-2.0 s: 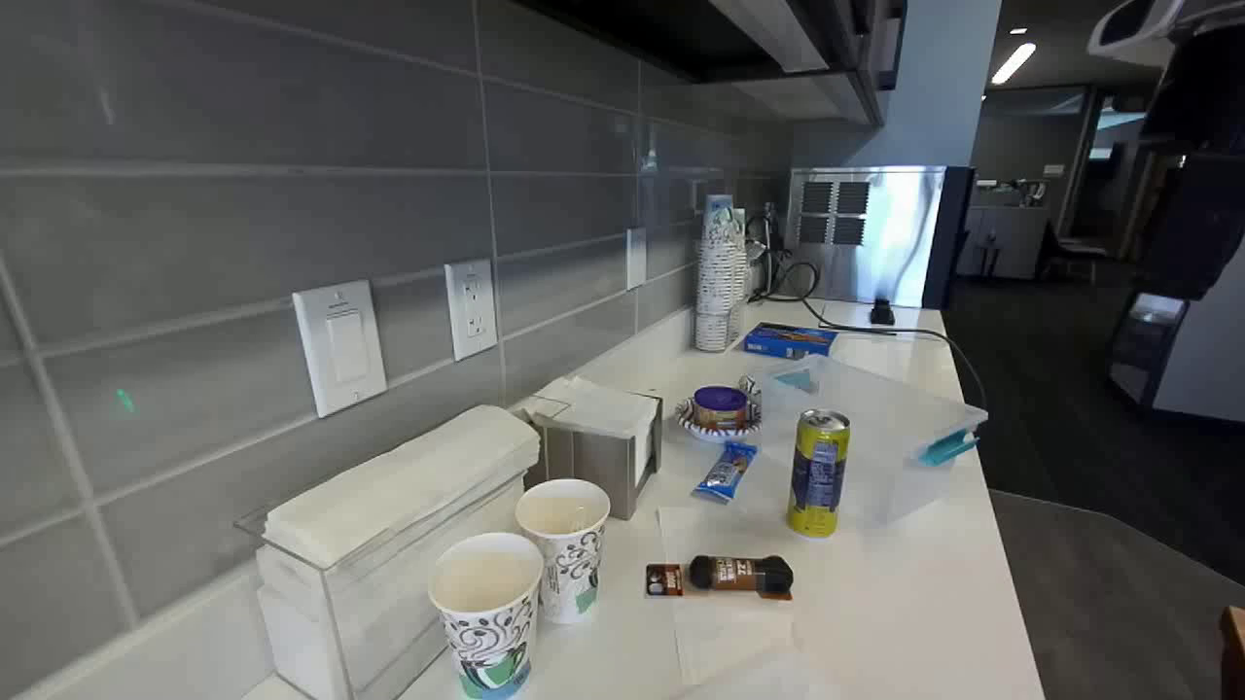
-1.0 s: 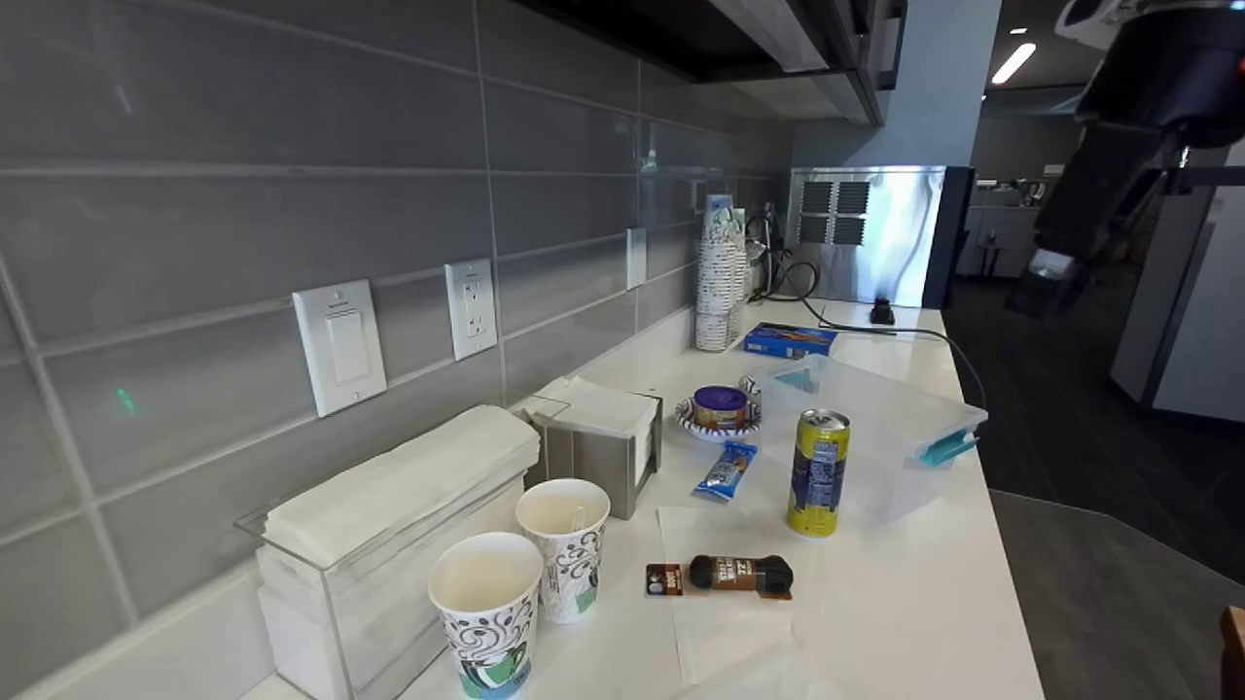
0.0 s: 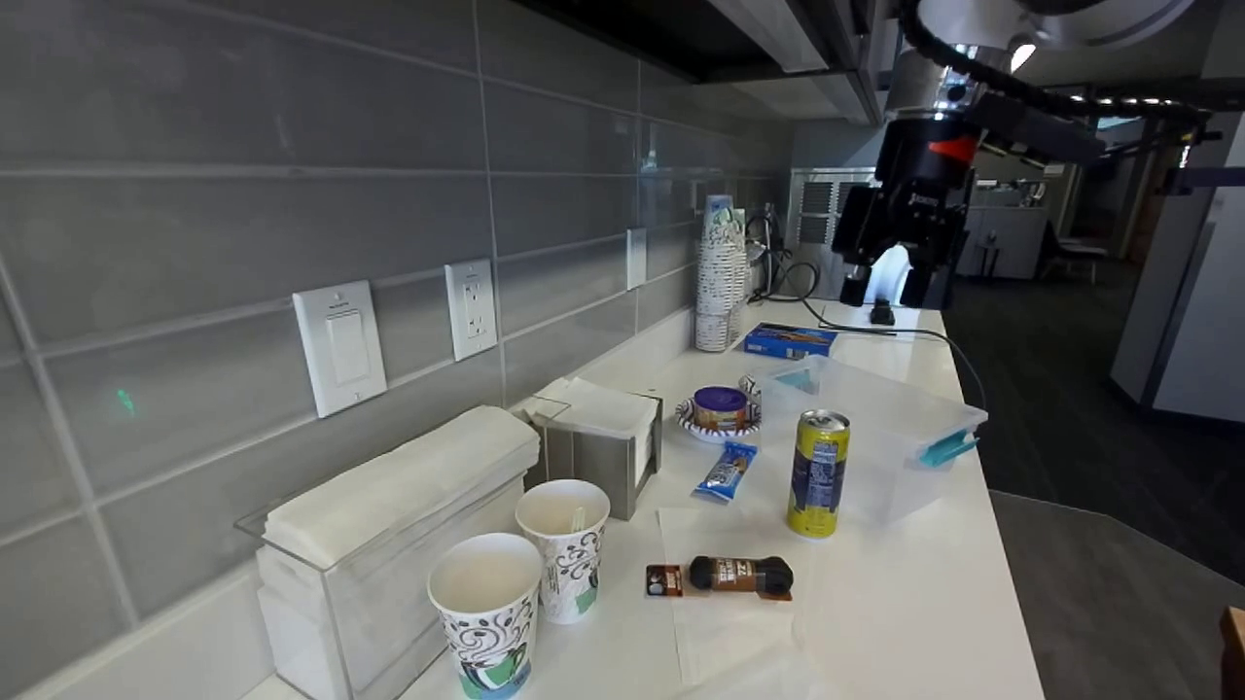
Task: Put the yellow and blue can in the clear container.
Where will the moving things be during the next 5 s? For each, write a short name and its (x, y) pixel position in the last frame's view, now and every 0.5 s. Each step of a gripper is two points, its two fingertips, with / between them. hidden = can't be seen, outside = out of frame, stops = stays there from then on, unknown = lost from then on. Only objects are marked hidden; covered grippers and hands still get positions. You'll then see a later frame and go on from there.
gripper: (908, 307)/(854, 307) (884, 341)/(841, 353) (854, 362)/(817, 374) (877, 399)/(849, 420) (863, 430)/(850, 457) (850, 424)/(842, 453) (848, 418)/(844, 449) (836, 424)/(836, 455) (829, 435)/(832, 467) (827, 451)/(832, 474) (818, 456)/(823, 481)

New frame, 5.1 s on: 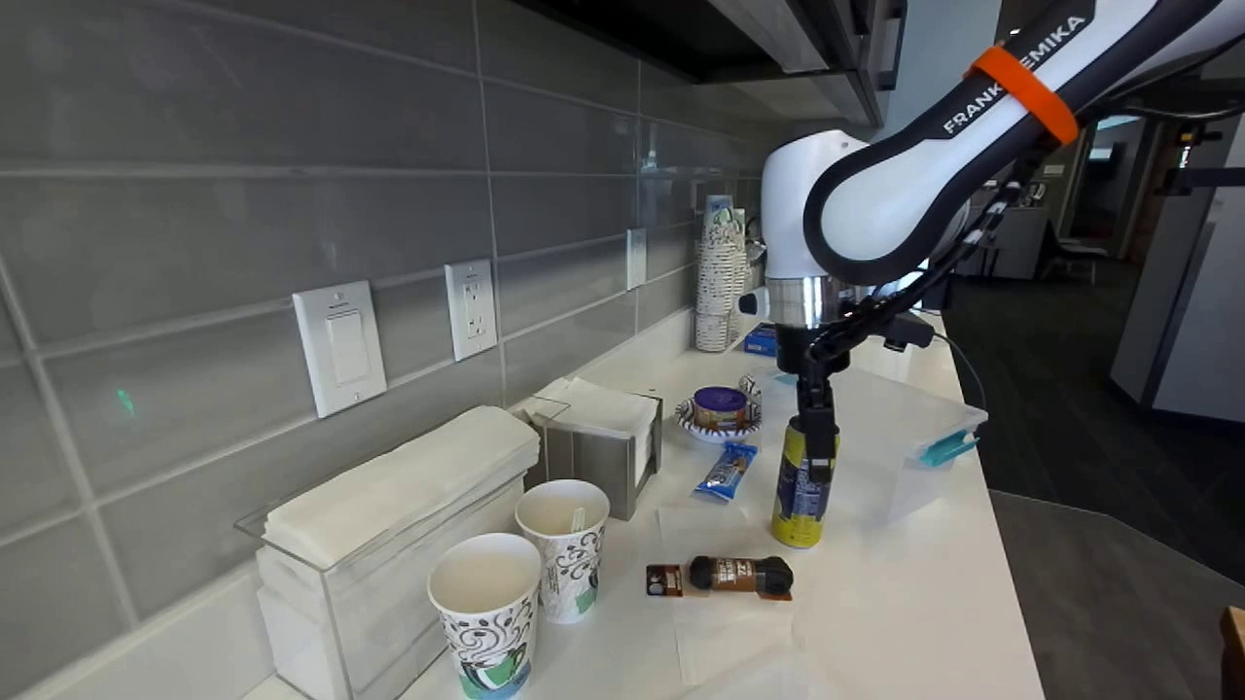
yellow and blue can: (803, 482) (802, 426) (809, 341) (835, 275) (842, 270) (847, 262) (857, 272) (858, 301) (848, 332) (843, 363) (827, 389)
gripper: (815, 457)/(821, 481) (808, 419)/(803, 440) (822, 329)/(800, 338) (867, 260)/(833, 257) (872, 265)/(835, 260) (874, 258)/(832, 251) (884, 270)/(841, 266) (886, 296)/(845, 295) (874, 325)/(835, 325) (868, 356)/(831, 357) (851, 383)/(816, 385)

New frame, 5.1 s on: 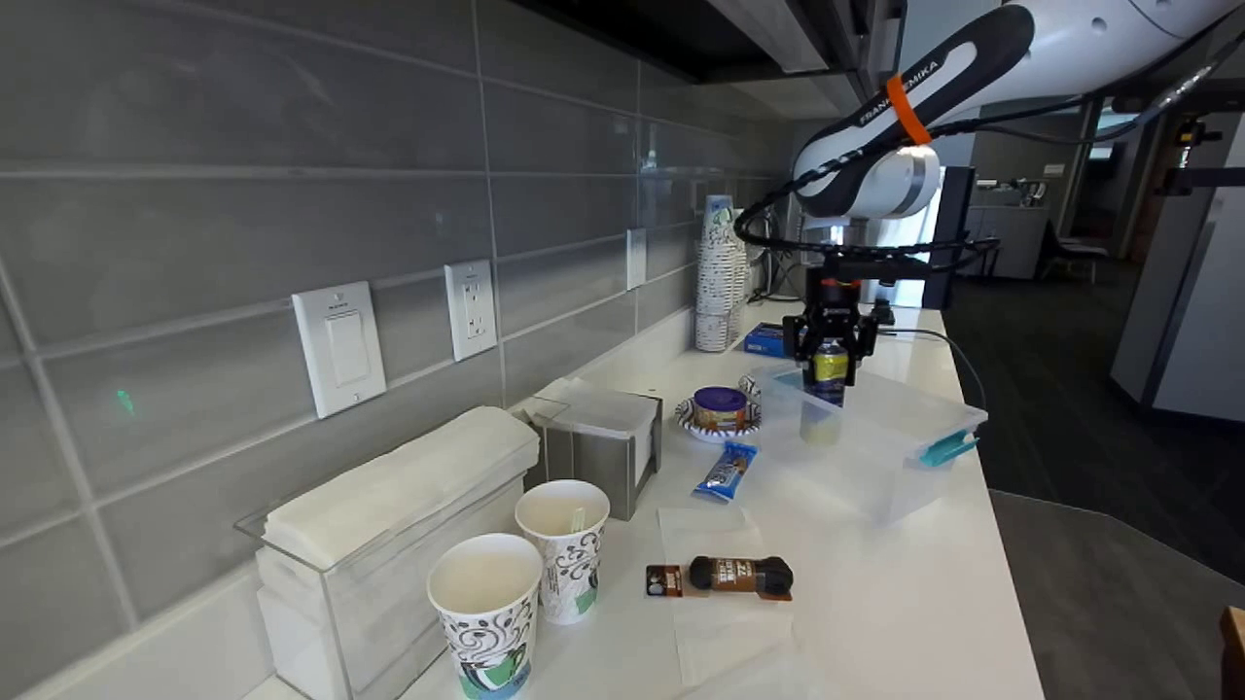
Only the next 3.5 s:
gripper: (847, 386)/(813, 388) (838, 397)/(804, 399) (843, 389)/(799, 392) (849, 364)/(799, 370) (881, 348)/(844, 366) (887, 347)/(859, 368) (887, 349)/(858, 370) (848, 322)/(823, 343)

